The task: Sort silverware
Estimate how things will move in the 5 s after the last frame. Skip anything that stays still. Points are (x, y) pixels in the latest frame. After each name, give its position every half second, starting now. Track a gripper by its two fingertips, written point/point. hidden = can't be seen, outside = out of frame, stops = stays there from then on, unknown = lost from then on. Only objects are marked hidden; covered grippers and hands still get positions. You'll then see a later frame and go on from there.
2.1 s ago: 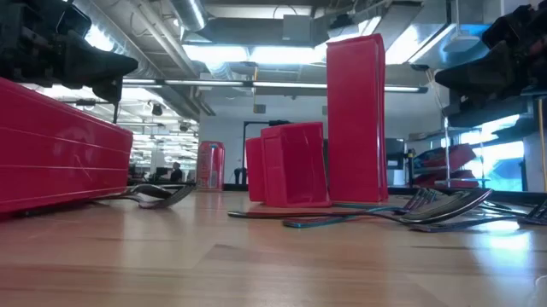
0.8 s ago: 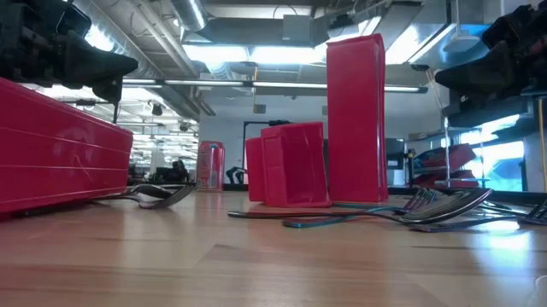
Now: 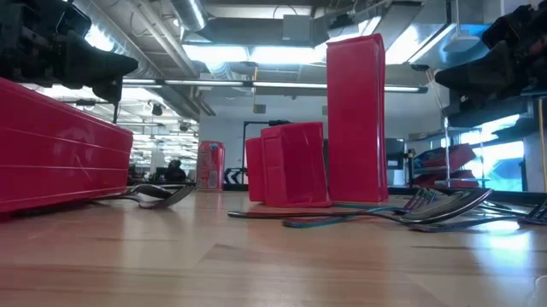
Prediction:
robot's left gripper: (137, 70)/(137, 70) (137, 70)/(137, 70) (137, 70)/(137, 70) (137, 70)/(137, 70) (138, 71)/(138, 71) (142, 63)/(142, 63) outside outside outside outside outside

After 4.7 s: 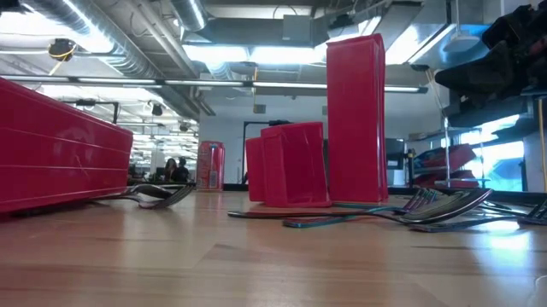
red plastic bin: (50, 149) (50, 149) (51, 146) (53, 143) (63, 132) (91, 144) (113, 153) stops
robot's left gripper: outside outside outside outside (84, 82)/(84, 82) (138, 66)/(138, 66) outside outside outside (117, 60)/(51, 58) (119, 113)/(62, 115)

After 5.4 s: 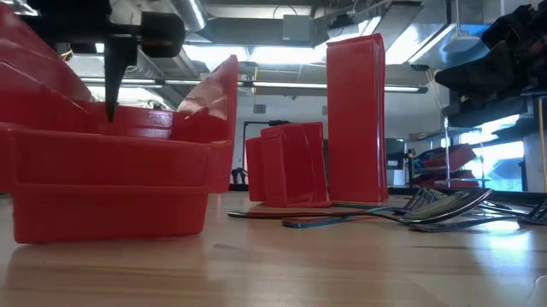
red plastic bin: (115, 153) (146, 122) (176, 92) (206, 61) (202, 67) (193, 90) (181, 114) (166, 134) (160, 149) (163, 147) (161, 151)
robot's left gripper: (110, 121)/(91, 123) (101, 123)/(101, 123) (126, 89)/(126, 89) (152, 59)/(152, 59) (167, 64)/(167, 64) (178, 78)/(178, 78) (161, 110)/(161, 110) (150, 131)/(150, 131) (141, 147)/(141, 147) (151, 145)/(151, 145) (146, 151)/(146, 151)

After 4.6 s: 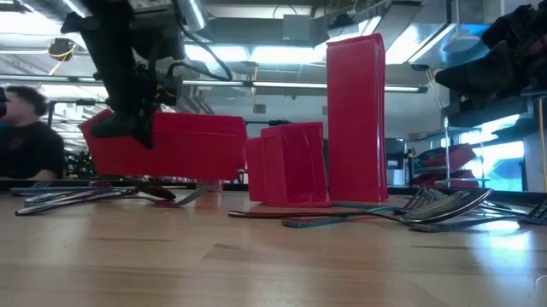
red plastic bin: (164, 146) (160, 152) (157, 159) (154, 164) (153, 164) (153, 162) (154, 163) (157, 164) (164, 167) stops
metal utensil: (68, 195) (68, 195) (68, 195) (68, 196) (66, 197) (61, 198) stops
robot's left gripper: (151, 146)/(151, 146) (145, 152)/(145, 152) (141, 160)/(141, 160) (134, 163)/(134, 163) (136, 161)/(136, 161) (135, 162)/(135, 162) (135, 162)/(135, 162) (141, 160)/(139, 161) (154, 153)/(150, 157) (172, 128)/(168, 132) (264, 20)/(264, 14)

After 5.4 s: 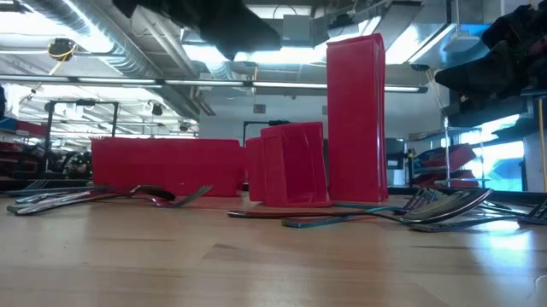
robot's left gripper: (282, 49)/(281, 42) (288, 51)/(290, 43) (285, 64)/(286, 60) (280, 74)/(279, 72) (286, 77)/(286, 76) (280, 78)/(286, 76) (281, 79)/(286, 77) (281, 78)/(285, 78) (277, 88)/(280, 89) stops
robot's right gripper: (435, 80)/(435, 80) (435, 80)/(435, 80) (435, 80)/(435, 81) (435, 81)/(435, 81) (430, 70)/(430, 70) (434, 1)/(434, 1) outside (364, 23)/(364, 27) (347, 20)/(346, 35) (345, 38)/(345, 54) (353, 63)/(351, 74)

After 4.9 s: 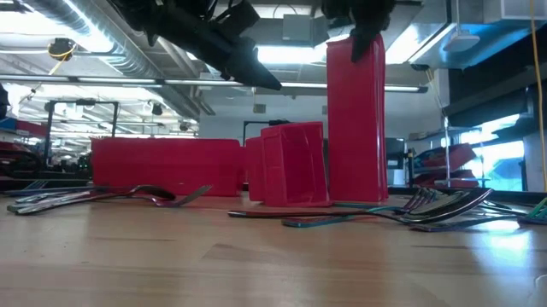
red plastic bin: (356, 119) (356, 119) (354, 110) (351, 101) (356, 121) (360, 127) (358, 138) (363, 171) stops
red plastic bin: (287, 165) (287, 165) (282, 165) (276, 165) stops
robot's left gripper: (277, 88)/(281, 89) (277, 88)/(281, 89) (277, 88)/(280, 89) (277, 88)/(280, 89) (277, 88)/(280, 90) (276, 90)/(279, 91) (275, 91)/(278, 92) (274, 93)/(277, 94) (260, 117)/(261, 118) (252, 124)/(245, 127) (247, 130)/(241, 133)
robot's right gripper: (354, 62)/(352, 74) (354, 65)/(352, 73) (355, 69)/(354, 73) (362, 69)/(360, 73) (370, 97)/(367, 99) (370, 108)/(367, 107) (369, 109)/(365, 107) (375, 111)/(368, 113) (321, 62)/(325, 78) (298, 79)/(313, 109) (309, 93)/(330, 124)

